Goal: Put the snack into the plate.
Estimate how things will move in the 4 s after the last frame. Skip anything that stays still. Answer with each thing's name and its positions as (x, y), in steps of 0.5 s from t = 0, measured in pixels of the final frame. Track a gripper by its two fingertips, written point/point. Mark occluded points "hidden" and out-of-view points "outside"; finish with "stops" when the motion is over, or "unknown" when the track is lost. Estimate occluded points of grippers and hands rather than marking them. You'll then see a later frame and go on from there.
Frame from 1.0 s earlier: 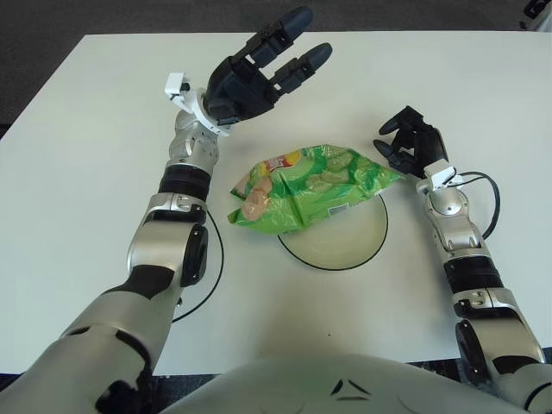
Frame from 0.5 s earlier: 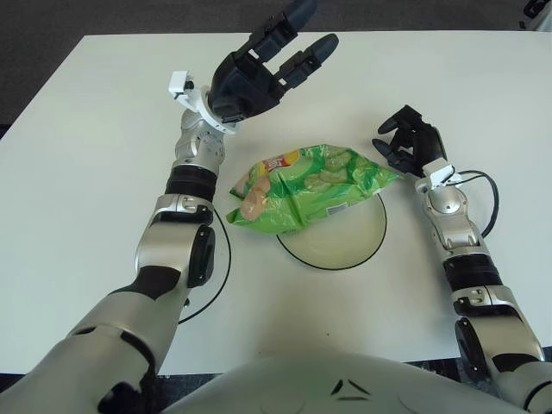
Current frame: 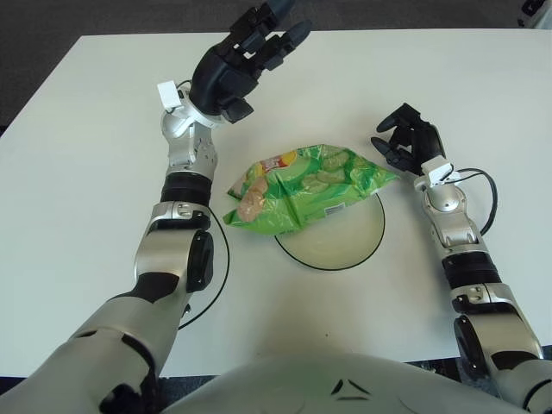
left black three-fingered gripper: (251, 110)/(291, 1) (245, 118)/(240, 37) (226, 113)/(227, 58) (206, 107)/(214, 79) (203, 107)/(214, 97) (222, 116)/(234, 111) (229, 119)/(239, 115) stops
right black three-fingered gripper: (372, 138)/(377, 130) (373, 137)/(378, 129) (377, 138)/(382, 130) (381, 138)/(386, 131) (383, 139)/(389, 131) stops

